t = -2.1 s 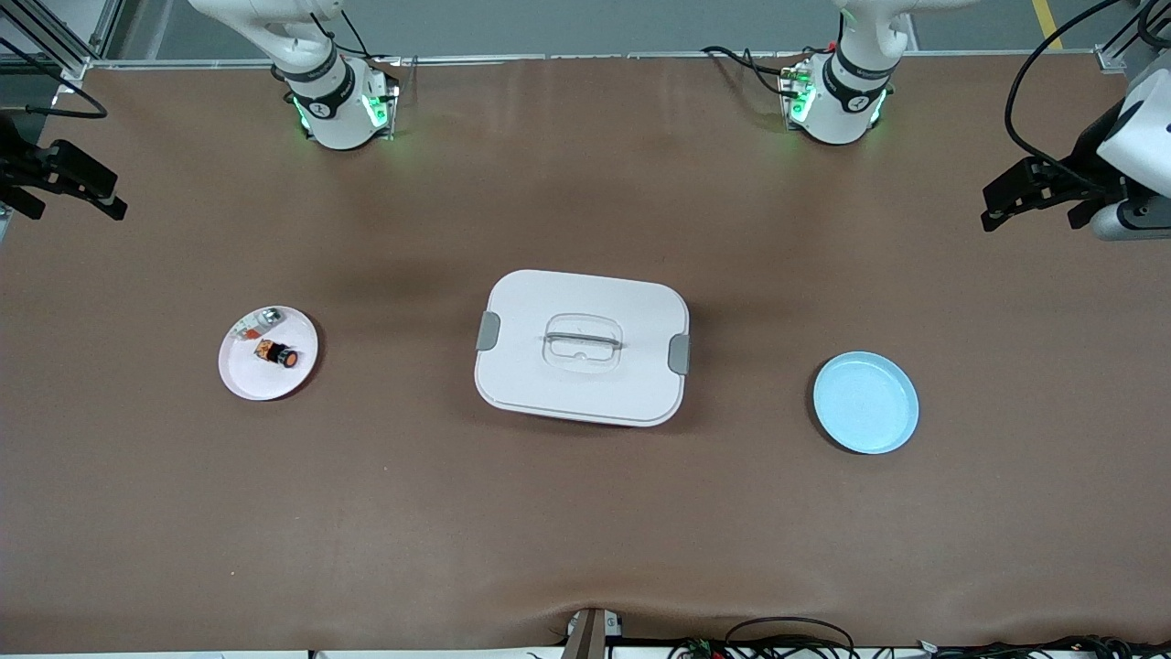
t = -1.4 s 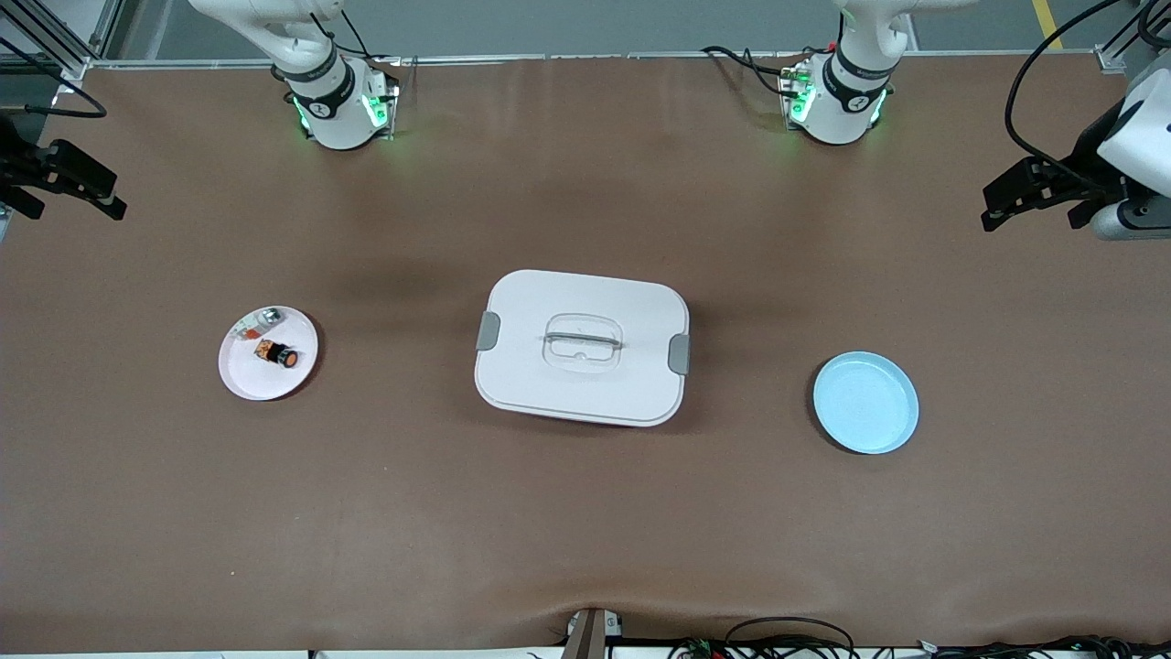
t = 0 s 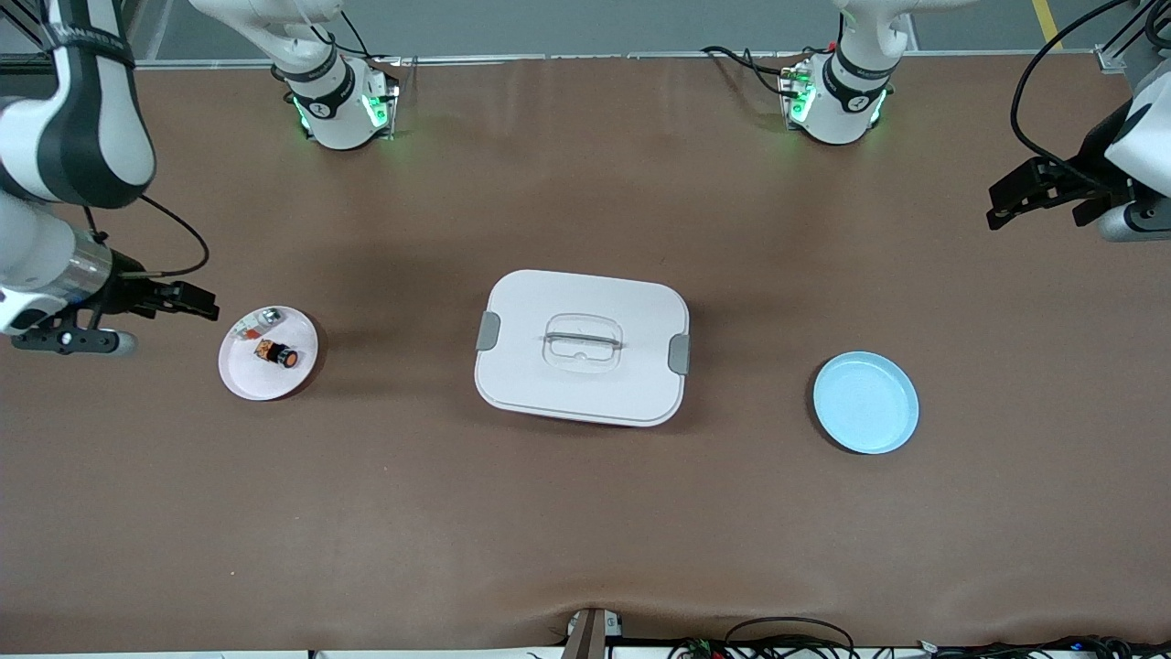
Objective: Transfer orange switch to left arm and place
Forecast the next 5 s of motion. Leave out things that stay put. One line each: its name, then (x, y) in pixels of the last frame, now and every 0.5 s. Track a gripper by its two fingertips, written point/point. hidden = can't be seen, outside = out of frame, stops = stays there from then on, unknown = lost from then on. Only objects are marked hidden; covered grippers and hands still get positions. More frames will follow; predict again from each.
orange and black switch: (276, 353) (276, 353) (276, 353) (276, 353) (276, 353) (276, 353) (275, 351) (273, 349) (271, 346) (319, 316) (437, 273)
robot's left gripper: (993, 223)/(1072, 220) (991, 224)/(1070, 221) (990, 225)/(1068, 222) (989, 225)/(1067, 222) (988, 225)/(1066, 222) (987, 226)/(1065, 223) (985, 226)/(1063, 224) (984, 227)/(1061, 224) (983, 227)/(1061, 224) (981, 226)/(1059, 224) (948, 220)/(1019, 223)
robot's right gripper: (156, 313)/(214, 315) (202, 326)/(252, 330) (230, 329)/(276, 336) (238, 333)/(283, 339) (245, 343)/(289, 350) (252, 343)/(295, 350) (258, 347)/(297, 353) (261, 350)/(294, 355) (248, 342)/(283, 347) (280, 294)/(319, 307) (407, 247)/(441, 273)

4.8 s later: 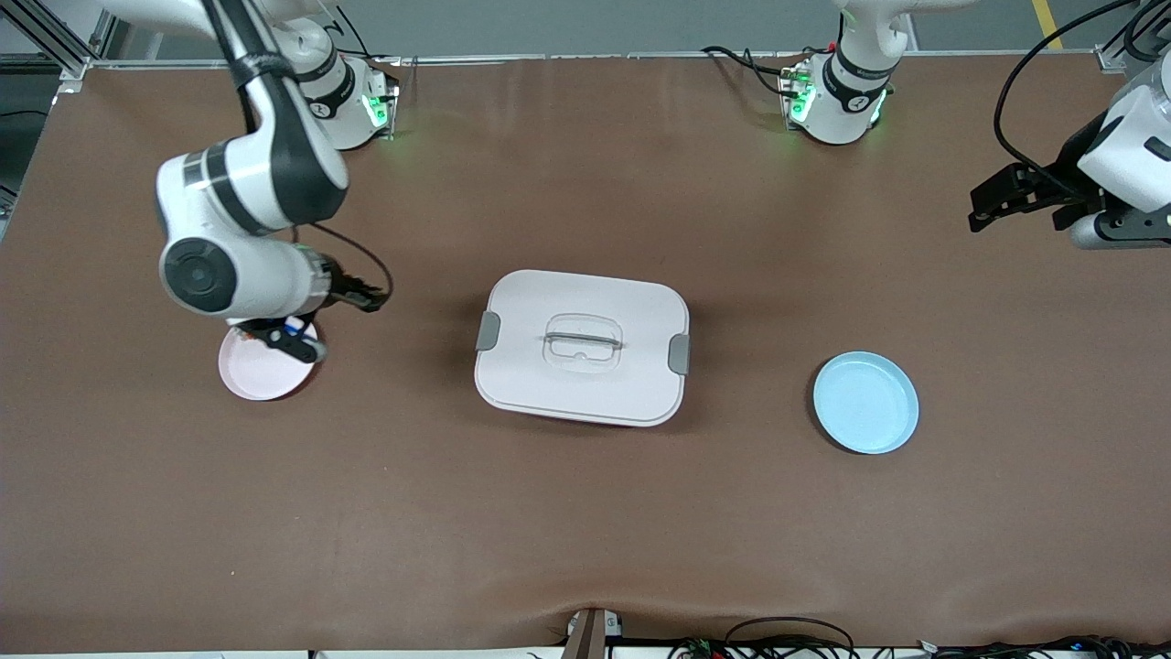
orange and black switch: (368, 298) (513, 246) (571, 235) (628, 225) (686, 215) (692, 216) (696, 218) (699, 220) (701, 223) (728, 268) (796, 287)
robot's left gripper: (974, 225)/(1050, 224) (922, 225)/(987, 231) (856, 228)/(909, 239) (792, 232)/(835, 245) (727, 229)/(764, 248) (700, 226)/(731, 247) (684, 228)/(709, 245) (672, 232)/(689, 243) (674, 236)/(688, 245) (709, 260)/(724, 269) (786, 277)/(804, 287)
robot's right gripper: (337, 272)/(375, 291) (495, 215)/(525, 245) (595, 221)/(618, 259) (664, 212)/(681, 253) (698, 208)/(710, 252) (700, 210)/(712, 254) (700, 213)/(712, 256) (701, 213)/(712, 257) (702, 215)/(713, 258) (701, 213)/(711, 268) (684, 216)/(695, 277)

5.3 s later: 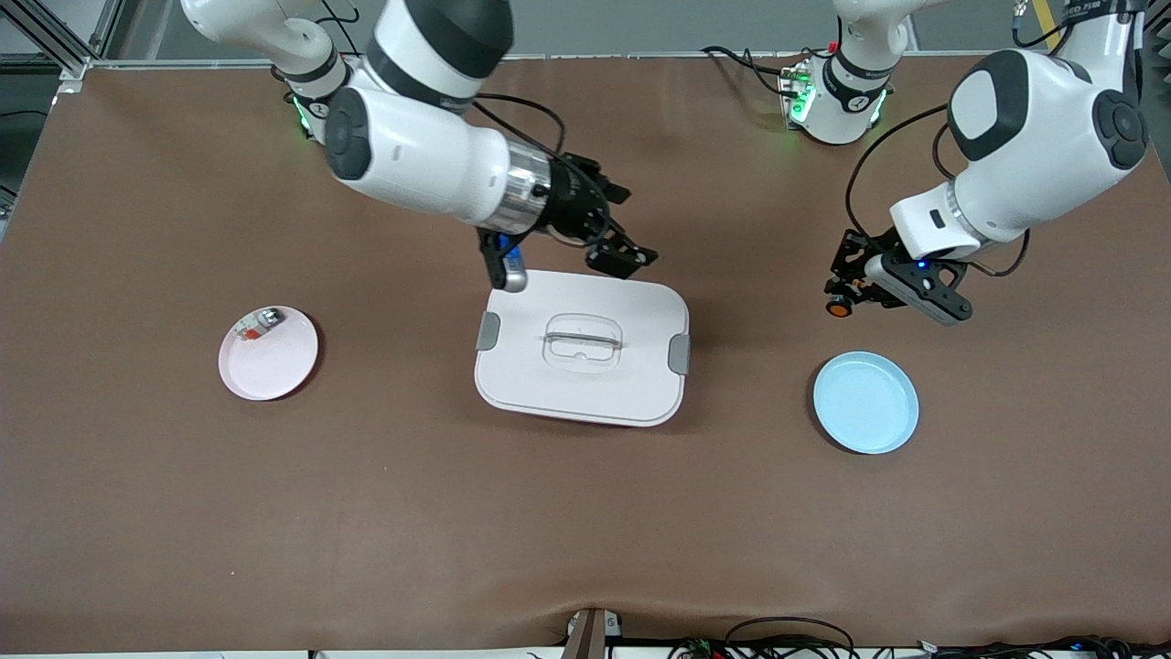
orange and black switch: (842, 300) (881, 313) (892, 336) (897, 360) (889, 378) (877, 391) (872, 395) stops
robot's left gripper: (828, 290)/(847, 302) (876, 303)/(892, 318) (896, 327)/(907, 345) (901, 355)/(909, 373) (894, 369)/(899, 387) (878, 387)/(880, 404) (866, 389)/(868, 406) (865, 389)/(867, 406) (872, 387)/(878, 419) (873, 381)/(895, 428) (873, 371)/(913, 415)
robot's right gripper: (624, 200)/(649, 256) (500, 215)/(539, 248) (359, 257)/(408, 269) (226, 294)/(281, 295) (155, 278)/(218, 278) (82, 256)/(152, 259) (62, 254)/(136, 257) (48, 255)/(124, 259) stops

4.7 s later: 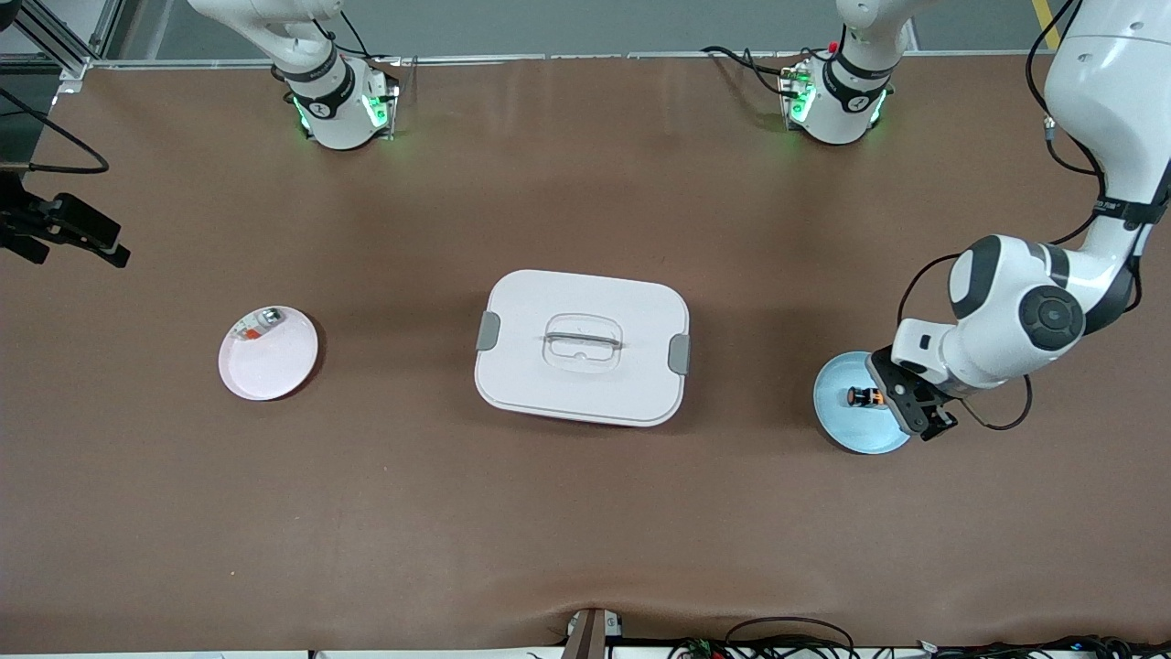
robot's left gripper: (876, 379)/(903, 427) (859, 362)/(907, 399) (859, 353)/(920, 370) (894, 347)/(962, 353) (933, 343)/(1006, 345) (965, 324)/(1043, 318) (977, 268)/(1055, 260) (990, 230)/(1072, 225) (997, 223)/(1076, 220) stops

